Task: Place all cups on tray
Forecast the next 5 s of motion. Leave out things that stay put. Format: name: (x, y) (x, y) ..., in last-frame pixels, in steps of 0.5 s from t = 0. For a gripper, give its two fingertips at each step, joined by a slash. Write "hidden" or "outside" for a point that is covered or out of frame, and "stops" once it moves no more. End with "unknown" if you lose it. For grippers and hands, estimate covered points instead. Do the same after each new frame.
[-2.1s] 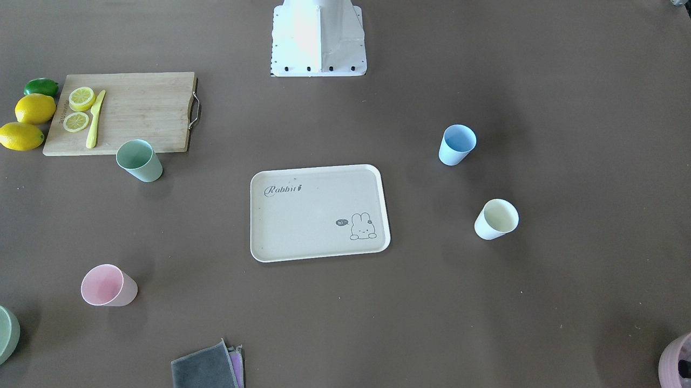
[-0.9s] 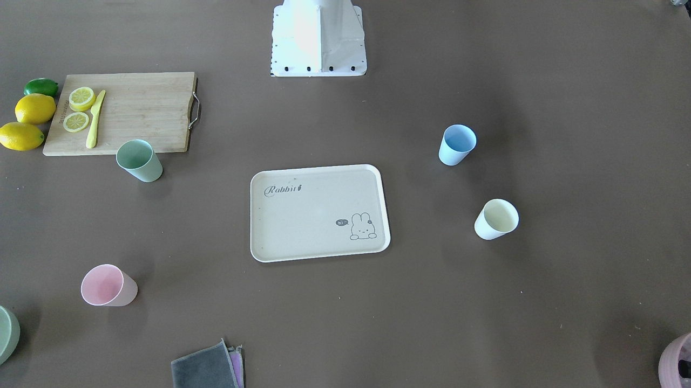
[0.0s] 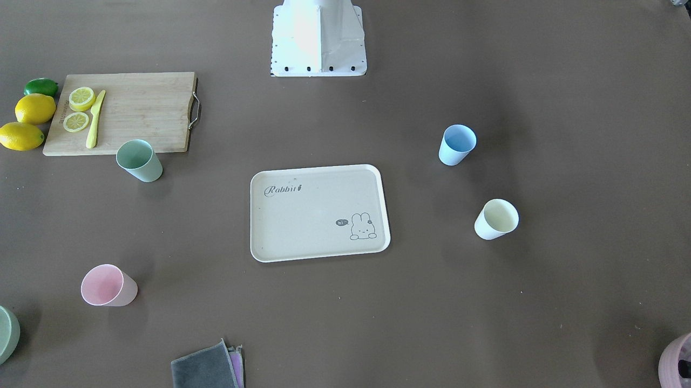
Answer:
robot's left gripper: outside outside outside outside/(663, 164) (646, 184)/(606, 174) (601, 182)/(565, 177) (595, 182)/(558, 177) (596, 178)/(559, 173) stops
robot's right gripper: outside outside outside outside outside (36, 170)/outside (99, 168)/(59, 174) (137, 160)/(98, 165) (131, 154)/(93, 159) (132, 157)/(105, 160) (130, 158)/(129, 158)

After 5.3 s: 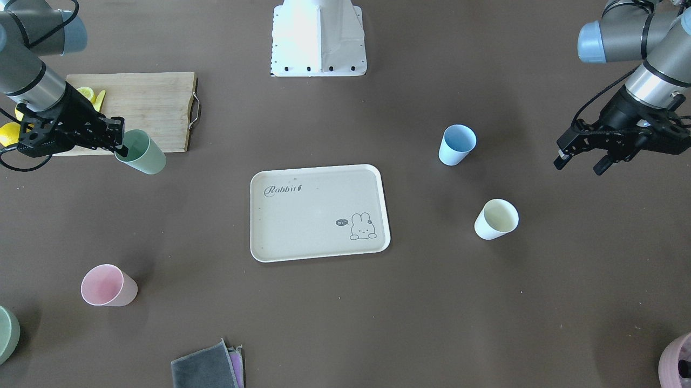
green cup: (140, 152) (154, 153) (183, 159) (209, 162) (232, 163) (253, 165) (267, 175) (275, 184) (275, 191) stops
blue cup: (457, 144) (457, 144) (457, 144) (457, 144) (457, 144) (458, 144) (463, 139) (464, 137) (456, 138) (425, 147) (394, 156)
robot's left gripper: (594, 173)/(557, 167) (560, 164)/(525, 158) (506, 145)/(473, 138) (491, 143)/(460, 136) (484, 146)/(456, 141) (469, 145)/(460, 143) (474, 139)/(473, 139) (479, 140)/(478, 139) (468, 143)/(467, 142) (440, 151)/(439, 151) (388, 158)/(387, 158)
robot's right gripper: (127, 154)/(126, 154) (139, 155)/(138, 156) (167, 163)/(165, 163) (199, 163)/(197, 163) (222, 165)/(220, 165) (238, 166)/(236, 166) (253, 172)/(252, 173) (264, 186)/(263, 186) (269, 188)/(255, 189) (265, 185)/(224, 186) (219, 193)/(174, 194)

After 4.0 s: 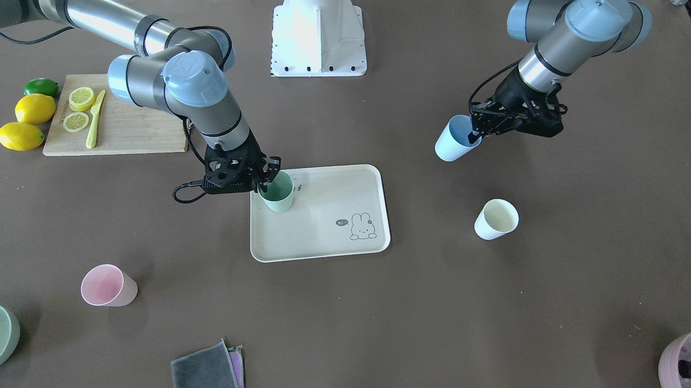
blue cup: (458, 138) (426, 147) (395, 155) (363, 164) (358, 170) (357, 177) stops
pink cup: (109, 286) (109, 286) (109, 286) (109, 286) (109, 286) (109, 286) (109, 286) (109, 286) (110, 283) (111, 279) (143, 271)
robot's left gripper: (469, 142)/(468, 142) (442, 151)/(441, 151) (390, 158)/(388, 158) (375, 165)/(373, 165) (371, 174)/(370, 174) (374, 179)/(365, 179) (389, 172)/(352, 171) (413, 162)/(372, 158) (480, 171)/(436, 164) (584, 198)/(535, 190) (624, 210)/(574, 200)
robot's right gripper: (268, 188)/(255, 189) (266, 185)/(226, 186) (221, 192)/(177, 193) (158, 216)/(110, 215) (126, 242)/(79, 238) (109, 263)/(62, 259) (98, 272)/(52, 268) (103, 279)/(59, 276) (103, 279)/(86, 278) (99, 280)/(97, 280) (107, 273)/(105, 273)

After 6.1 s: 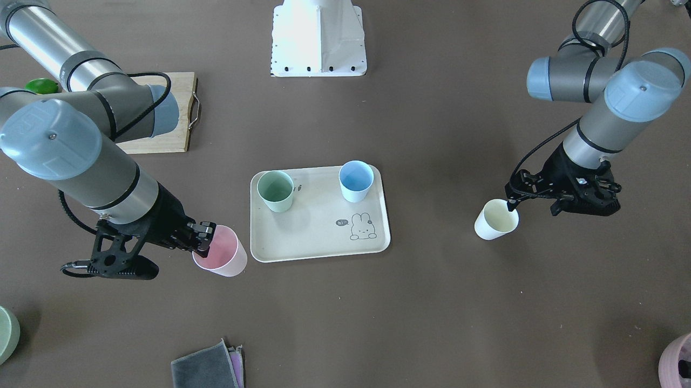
pink cup: (219, 251) (240, 241) (260, 231) (264, 230) (268, 229) (271, 229) stops
cream cup: (497, 219) (497, 219) (497, 219) (490, 223) (484, 227) (473, 230) (443, 225) (413, 221) (383, 220) (360, 219) (360, 219)
robot's left gripper: (550, 213)/(510, 209) (544, 225)/(506, 220) (531, 222)/(498, 217) (510, 223)/(507, 223) (516, 236)/(514, 236) (491, 232)/(490, 232) (454, 225)/(453, 225) (416, 213)/(414, 213) (381, 210)/(379, 210) (376, 218)/(375, 218) (386, 207)/(357, 206)
robot's right gripper: (208, 252)/(206, 252) (231, 241)/(229, 241) (247, 233)/(245, 233) (258, 227)/(256, 227) (260, 226)/(258, 226) (259, 229)/(258, 229) (267, 231)/(259, 231) (273, 239)/(235, 238) (237, 251)/(193, 250) (178, 245)/(132, 245) (130, 236)/(83, 238)

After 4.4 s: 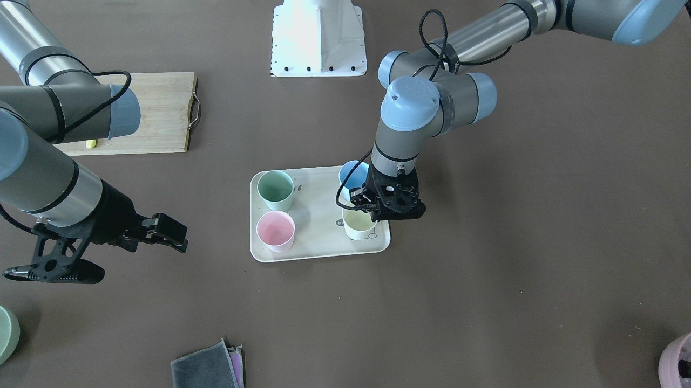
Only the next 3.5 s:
robot's left gripper: (376, 218)/(375, 218) (380, 210)/(358, 210) (442, 190)/(396, 186) (545, 186)/(497, 183) (605, 197)/(555, 195) outside/(640, 174) outside outside
robot's right gripper: (186, 247)/(141, 247) (141, 239)/(95, 241) (75, 224)/(28, 225) (30, 217)/outside outside outside outside outside

